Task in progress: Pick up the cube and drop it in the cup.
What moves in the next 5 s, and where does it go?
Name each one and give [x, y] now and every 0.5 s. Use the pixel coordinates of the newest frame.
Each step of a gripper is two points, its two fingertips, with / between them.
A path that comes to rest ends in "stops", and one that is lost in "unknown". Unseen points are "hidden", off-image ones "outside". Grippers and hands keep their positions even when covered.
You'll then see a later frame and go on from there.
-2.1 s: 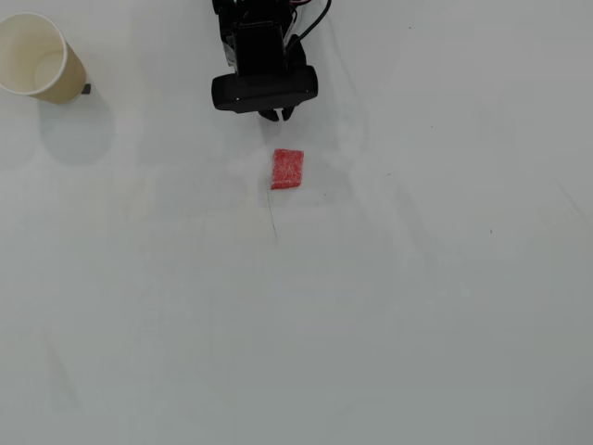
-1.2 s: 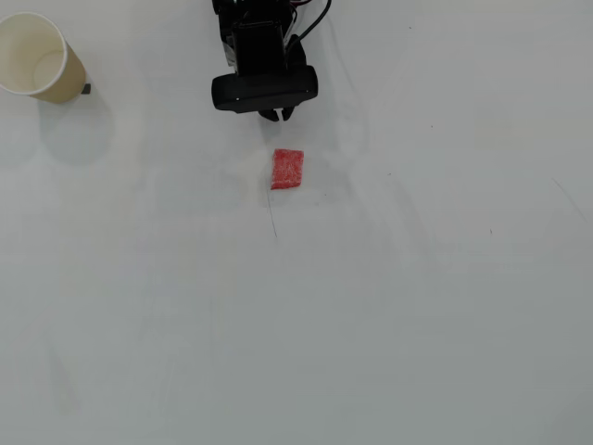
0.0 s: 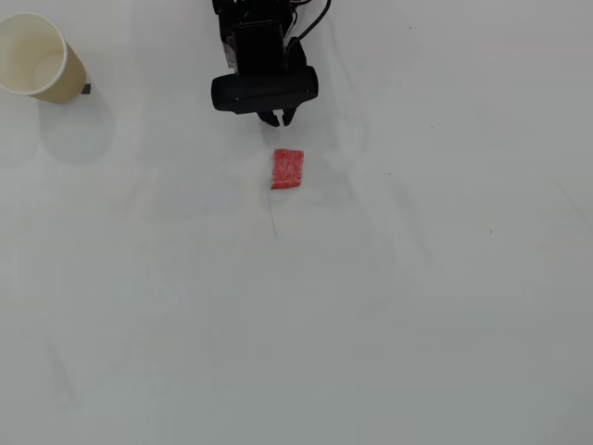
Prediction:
gripper: [283, 126]/[283, 126] [290, 137]/[290, 137] [292, 138]/[292, 138] [291, 130]/[239, 145] [299, 124]/[231, 148] [305, 114]/[241, 143] [310, 122]/[244, 152] [314, 142]/[246, 172] [315, 144]/[248, 174] [321, 161]/[254, 192] [315, 168]/[248, 196]

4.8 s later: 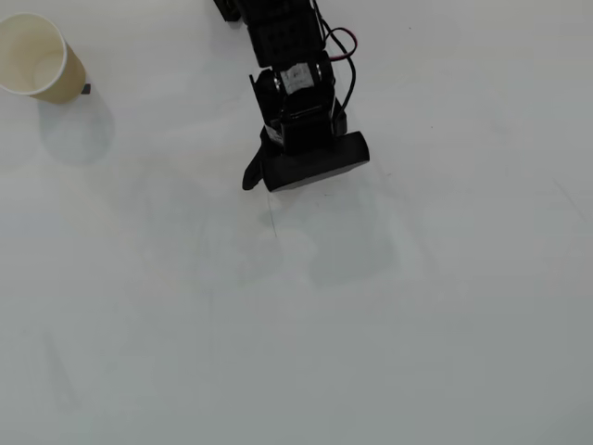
red foam cube: hidden hidden hidden hidden hidden hidden hidden [284, 173] [284, 174] [286, 178] [274, 182]
gripper: [322, 167]/[255, 197] [307, 170]/[239, 194] [305, 170]/[237, 194] [304, 171]/[238, 193] [306, 182]/[268, 195] [303, 185]/[286, 191] [304, 188]/[277, 197] [302, 178]/[272, 188] [297, 173]/[267, 182] [298, 175]/[279, 181] [285, 182]/[266, 186]

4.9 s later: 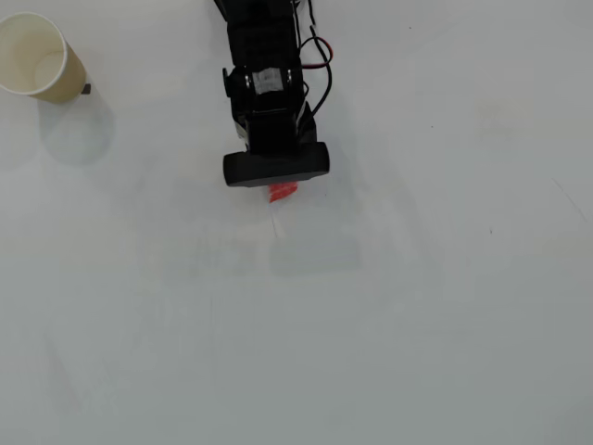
red foam cube: [282, 180] [244, 192] [171, 164] [121, 121] [72, 80] [22, 40] [3, 29] [5, 35] [14, 45] [21, 56] [13, 60]
gripper: [291, 180]/[272, 184] [254, 196]/[234, 197] [184, 177]/[163, 171] [126, 134]/[107, 121] [43, 105]/[26, 87] outside outside [2, 47]/outside [13, 52]/[0, 31] [31, 68]/[19, 49] [20, 72]/[8, 53]

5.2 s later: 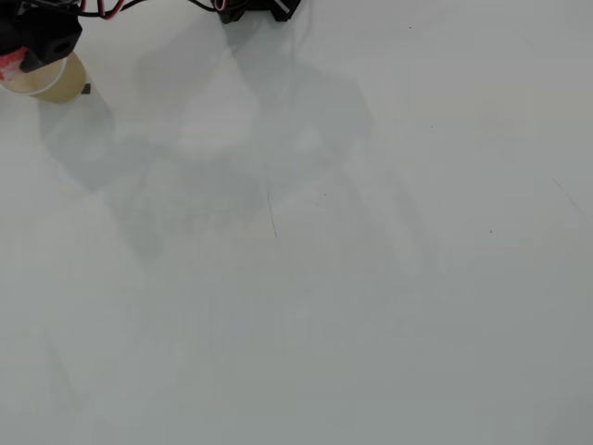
red foam cube: [9, 61] [6, 59] [7, 56] [9, 52] [11, 48] [13, 45] [23, 50] [44, 70] stops
gripper: [13, 72]/outside [10, 68]/outside [0, 68]/outside [12, 64]/outside [16, 59]/[3, 40] [14, 55]/[2, 36] [14, 55]/outside [14, 55]/outside [30, 70]/[14, 48] [90, 127]/[89, 126] [214, 168]/[214, 168]

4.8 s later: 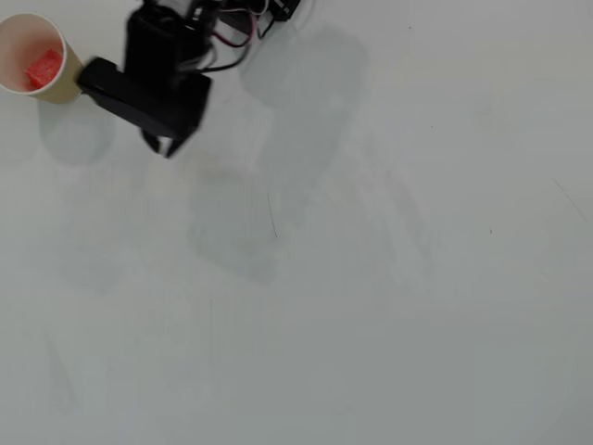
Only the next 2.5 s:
gripper: [161, 162]/[161, 162] [270, 159]/[270, 159] [294, 141]/[294, 142] [283, 123]/[283, 123] [281, 116]/[281, 116] [280, 114]/[280, 114]

